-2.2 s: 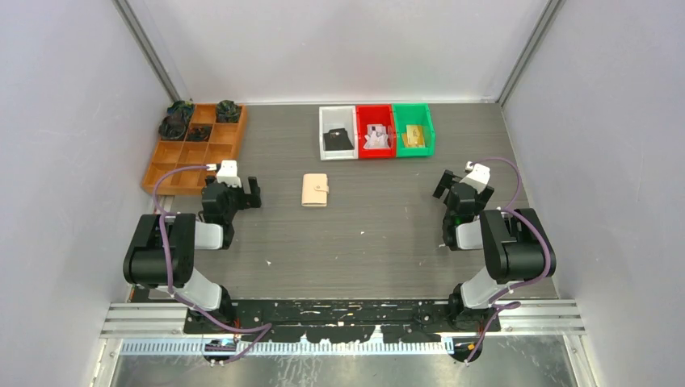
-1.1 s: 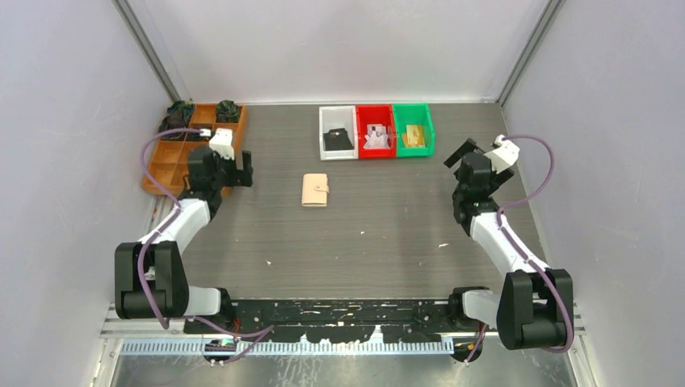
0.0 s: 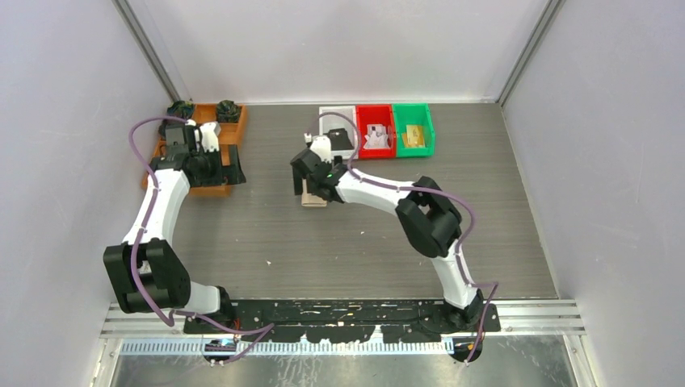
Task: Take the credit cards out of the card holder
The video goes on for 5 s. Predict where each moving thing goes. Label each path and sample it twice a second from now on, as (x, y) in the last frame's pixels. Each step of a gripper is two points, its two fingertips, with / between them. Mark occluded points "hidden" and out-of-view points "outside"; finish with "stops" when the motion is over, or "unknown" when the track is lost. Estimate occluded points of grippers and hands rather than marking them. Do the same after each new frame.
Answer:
beige card holder: (315, 190) (315, 190) (313, 192) (312, 195) (304, 194) (282, 204) (277, 227) (277, 227) (276, 227) (274, 223) (274, 216)
robot's left gripper: (215, 182)/(244, 179) (216, 178)/(244, 175) (217, 178)/(245, 173) (218, 180)/(246, 174) (232, 190)/(257, 178) (259, 190)/(276, 179) (239, 185)/(254, 181) (233, 196)/(245, 198) (231, 194)/(242, 197) (231, 194)/(242, 197) (237, 198)/(247, 201)
robot's right gripper: (306, 184)/(334, 181) (305, 187)/(332, 183) (300, 195)/(328, 192) (302, 201)/(327, 198) (295, 202)/(317, 199) (267, 189)/(290, 186) (277, 206)/(305, 202) (284, 237)/(303, 239) (282, 220)/(293, 227) (283, 227)/(286, 229) (283, 212)/(283, 212)

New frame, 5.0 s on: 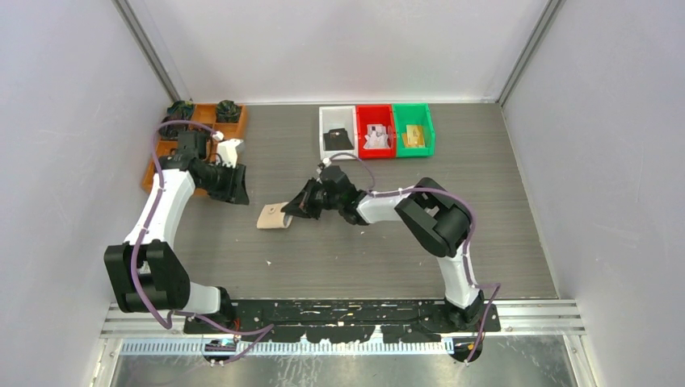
beige card holder: (274, 216) (283, 180) (275, 153) (264, 139) (251, 145) (253, 147) (258, 151) (259, 158) (264, 156) stops
robot's left gripper: (238, 199)/(248, 201) (251, 198)/(271, 192) (247, 168)/(260, 150) (248, 161)/(255, 139) (242, 147)/(243, 139) (241, 138)/(243, 136) (254, 149)/(255, 148) (253, 155)/(257, 150) (257, 160)/(258, 154) (257, 159)/(257, 156) (261, 162)/(261, 162)
robot's right gripper: (284, 211)/(284, 211) (294, 176)/(294, 177) (289, 143)/(289, 143) (275, 135)/(275, 136) (265, 148)/(265, 148) (271, 152)/(279, 172) (271, 162)/(274, 173) (263, 176)/(263, 176) (269, 174)/(269, 174) (266, 166)/(266, 166) (269, 158)/(271, 160)

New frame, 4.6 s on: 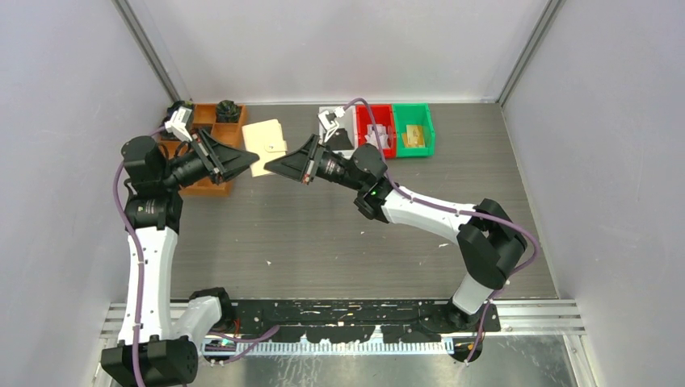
beige card holder: (265, 148) (268, 154) (271, 162) (275, 172) (276, 177) (277, 183) (275, 182) (267, 179) (254, 176) stops
robot's left gripper: (257, 159)/(258, 156) (262, 165)/(262, 165) (267, 177)/(267, 176) (268, 182)/(268, 182) (269, 183)/(269, 183) (268, 186)/(270, 184) (282, 203)/(283, 203) (276, 200)/(278, 201) (255, 194)/(259, 195) stops
robot's right gripper: (265, 166)/(266, 166) (272, 155)/(274, 158) (271, 147)/(272, 150) (273, 147)/(273, 148) (272, 154)/(272, 156) (268, 168)/(269, 168) (265, 165)/(266, 164) (275, 155)/(283, 155) (263, 173)/(282, 171) (260, 179)/(278, 177) (258, 179)/(270, 177)

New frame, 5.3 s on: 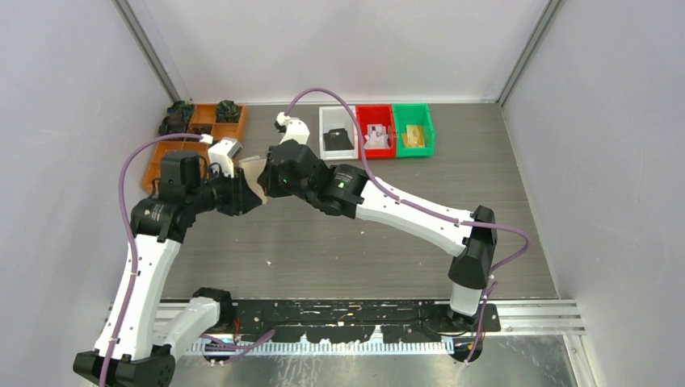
beige card holder: (253, 181) (255, 179) (257, 175) (262, 175) (267, 178) (271, 181) (271, 184) (274, 192) (277, 202) (289, 203) (288, 203)
robot's left gripper: (256, 199)/(260, 200) (257, 198)/(261, 199) (256, 192)/(260, 193) (265, 192)/(269, 194) (273, 199)/(275, 201) (276, 202)/(279, 204) (277, 204)/(279, 206) (278, 207)/(280, 209) (274, 208)/(285, 213) (272, 212)/(283, 224) (263, 207)/(273, 221)
robot's right gripper: (262, 179)/(263, 179) (266, 178)/(266, 178) (300, 186)/(300, 186) (282, 182)/(304, 176) (281, 194)/(296, 187) (291, 194)/(304, 187) (293, 194)/(308, 184) (284, 191)/(287, 189) (286, 202)/(286, 202) (301, 191)/(302, 190) (298, 202)/(298, 201)

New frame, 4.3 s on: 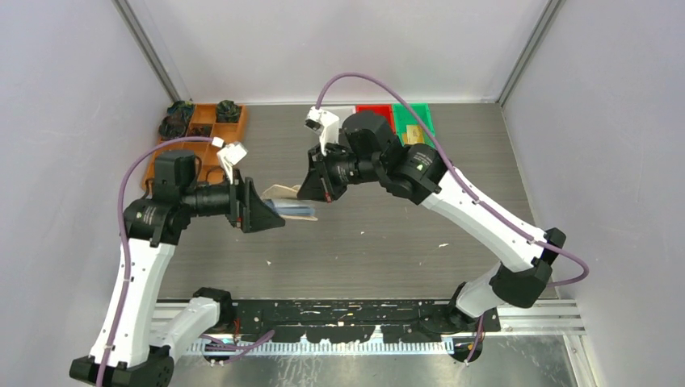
robot's left gripper: (273, 210)/(284, 221) (268, 209)/(279, 221) (261, 202)/(270, 214) (269, 210)/(270, 211) (268, 191)/(269, 192) (274, 180)/(274, 180) stops
robot's right gripper: (300, 195)/(300, 195) (299, 202)/(300, 202) (287, 202)/(288, 201) (276, 209)/(277, 208) (309, 218)/(325, 192) (306, 219)/(320, 192) (302, 206)/(316, 180) (297, 209)/(309, 183) (296, 218)/(303, 190) (294, 199)/(301, 175) (296, 216)/(298, 192)

